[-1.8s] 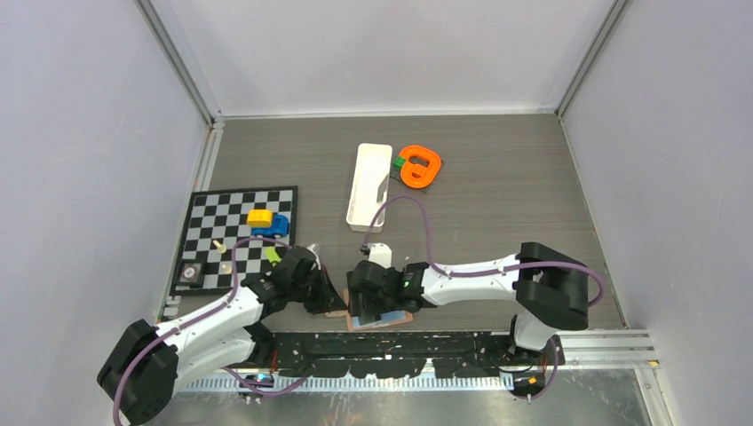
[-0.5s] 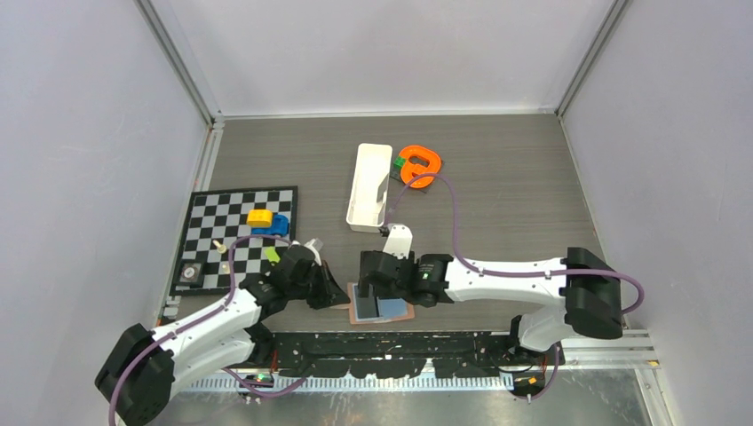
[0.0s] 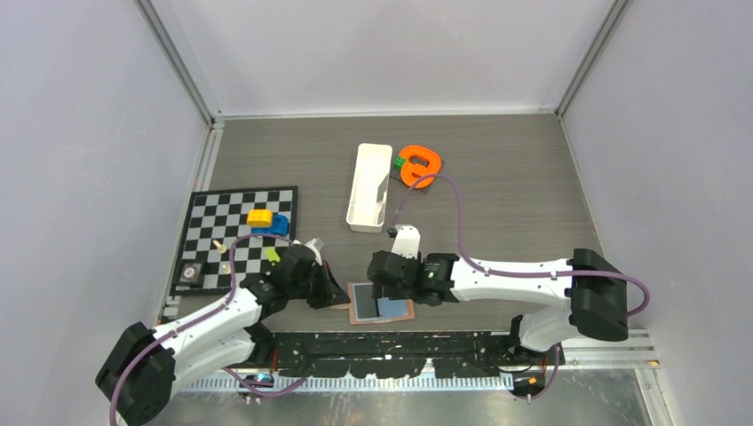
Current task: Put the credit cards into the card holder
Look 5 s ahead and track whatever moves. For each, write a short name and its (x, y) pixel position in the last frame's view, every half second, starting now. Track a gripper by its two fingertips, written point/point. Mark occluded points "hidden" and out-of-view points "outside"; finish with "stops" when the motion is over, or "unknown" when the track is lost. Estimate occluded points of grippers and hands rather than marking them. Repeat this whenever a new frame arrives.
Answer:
robot's right gripper: (375, 287)/(398, 286) (379, 290)/(398, 290) (377, 294)/(393, 293) (380, 294)/(395, 293) (384, 292)/(400, 291) (382, 293)/(398, 293) (368, 299)/(382, 298) (354, 303)/(369, 301) (391, 221)/(411, 222) (387, 201)/(403, 202) (384, 209)/(392, 209)

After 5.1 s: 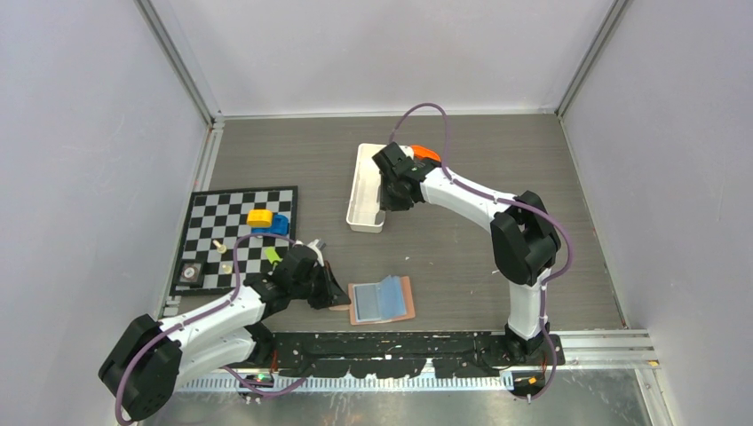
black credit card: (380, 209) (380, 209) (378, 209) (384, 217) (396, 259) (389, 293) (384, 290) (379, 275) (378, 274) (383, 297) (385, 304)
robot's left gripper: (349, 300)/(349, 300) (348, 302)/(349, 301) (348, 302)/(348, 302) (329, 291)/(349, 287) (350, 262)/(366, 272) (375, 283)/(380, 293) (382, 299)/(382, 299) (370, 272)/(371, 273) (366, 267)/(371, 271) (331, 299)/(354, 297) (334, 305)/(356, 305)
robot's right gripper: (384, 208)/(392, 209) (384, 210)/(386, 210) (382, 208)/(382, 208) (388, 192)/(388, 192) (400, 265)/(400, 265) (391, 286)/(391, 286) (388, 283)/(398, 272) (387, 262)/(398, 258) (376, 259)/(376, 259) (380, 292)/(380, 292) (387, 299)/(387, 299)

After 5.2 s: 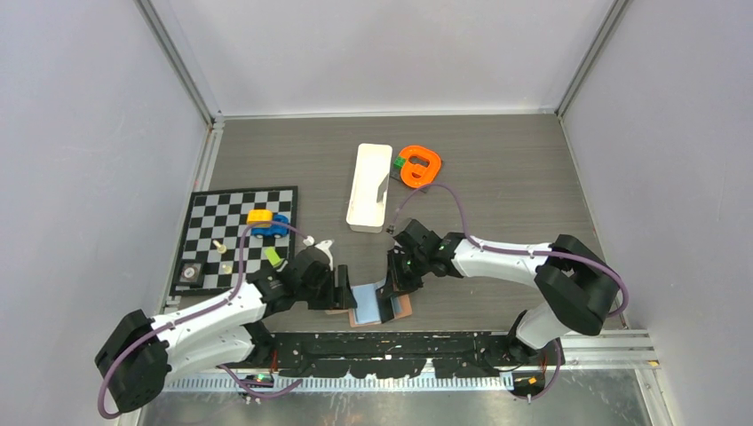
black credit card: (386, 304) (384, 304) (383, 304) (382, 303) (381, 303) (380, 302) (380, 303) (382, 304) (370, 306) stops
robot's left gripper: (336, 304)/(356, 304) (342, 302)/(357, 302) (349, 299)/(355, 298) (351, 298)/(352, 298) (350, 298)/(351, 298) (351, 298)/(351, 298) (351, 298)/(352, 298) (351, 298)/(352, 298) (351, 299)/(352, 299) (338, 300)/(357, 298) (318, 280)/(347, 277)
robot's right gripper: (385, 296)/(385, 296) (381, 296)/(381, 296) (381, 296)/(381, 296) (383, 296)/(383, 296) (383, 295)/(383, 295) (379, 294)/(379, 294) (380, 295)/(389, 296) (376, 303)/(392, 303) (364, 305)/(379, 304) (373, 264)/(395, 262) (393, 192)/(410, 194)

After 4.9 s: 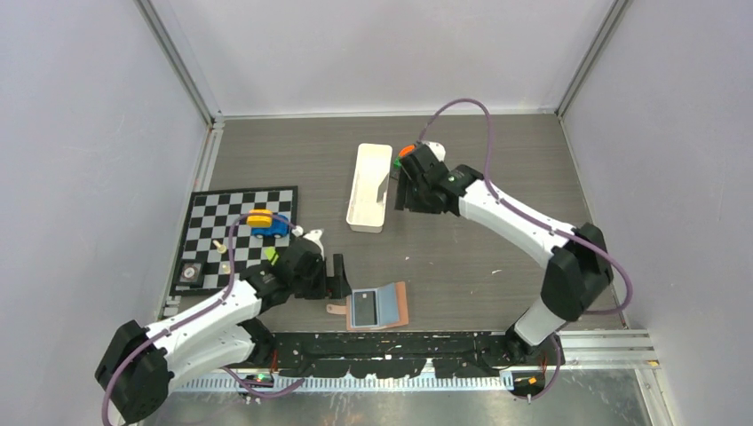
black credit card: (382, 189) (382, 189) (382, 189) (382, 189) (381, 198) (383, 245) (382, 283) (372, 301) (361, 304) (364, 304) (370, 306)
robot's left gripper: (321, 291)/(350, 290) (318, 280)/(347, 278) (319, 280)/(348, 277) (318, 279)/(347, 277) (326, 246)/(352, 248) (368, 283)/(379, 297) (382, 300)/(383, 302) (365, 299)/(366, 300) (359, 301)/(360, 301) (361, 303)/(361, 303) (368, 306)/(368, 305)
robot's right gripper: (398, 206)/(420, 208) (385, 185)/(398, 187) (384, 186)/(388, 186) (384, 184)/(384, 184) (387, 194)/(387, 194) (397, 288)/(397, 288) (393, 296)/(393, 295) (401, 292)/(417, 289) (388, 294)/(400, 294) (390, 303)/(394, 303) (403, 307)/(403, 307)

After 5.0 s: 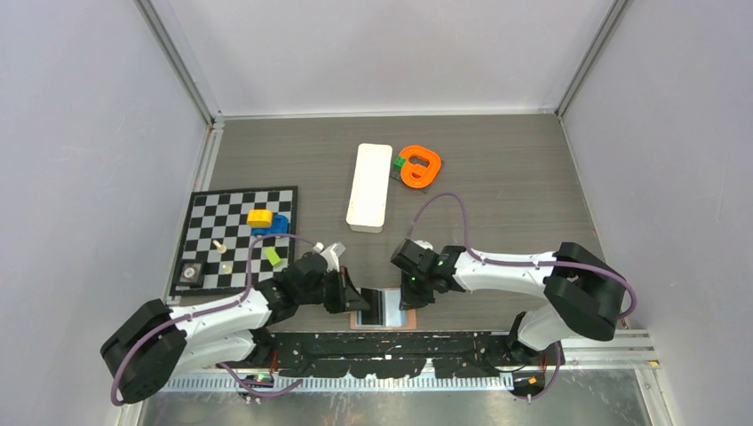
robot's left gripper: (368, 306)/(369, 306) (373, 310)/(373, 310) (376, 309)/(377, 309) (377, 308)/(378, 308) (378, 307)/(379, 307) (378, 306)/(379, 306) (377, 304)/(378, 304) (378, 304)/(379, 304) (384, 304)/(385, 304) (384, 305)/(387, 304) (372, 302)/(383, 300)

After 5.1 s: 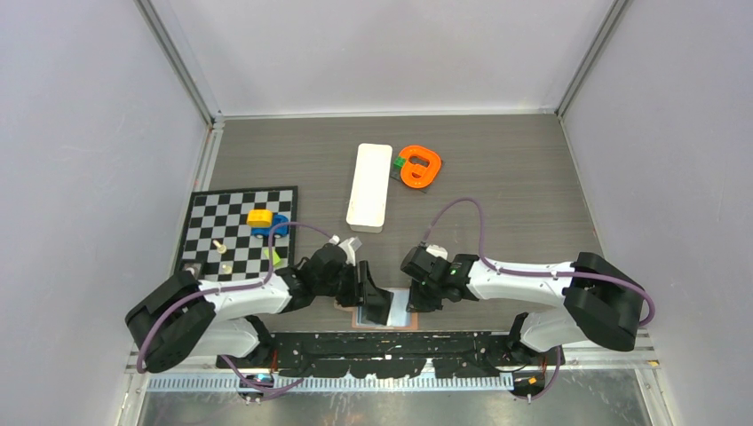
black credit card: (379, 306) (382, 307) (387, 308) (393, 308) (396, 308) (398, 309) (402, 309) (407, 310) stops
robot's left gripper: (372, 302)/(383, 300) (375, 304)/(377, 304) (378, 304)/(379, 304) (386, 306)/(387, 305) (385, 307)/(393, 306) (384, 308)/(397, 310) (389, 309)/(403, 310) (395, 309)/(407, 311) (400, 310)/(412, 311) (402, 310)/(414, 312) (390, 302)/(408, 306)
robot's right gripper: (410, 308)/(410, 308) (410, 308)/(410, 308) (410, 309)/(410, 309) (412, 309)/(412, 309) (414, 309)/(414, 309) (415, 309)/(415, 309) (418, 308)/(426, 310) (423, 309)/(431, 312) stops

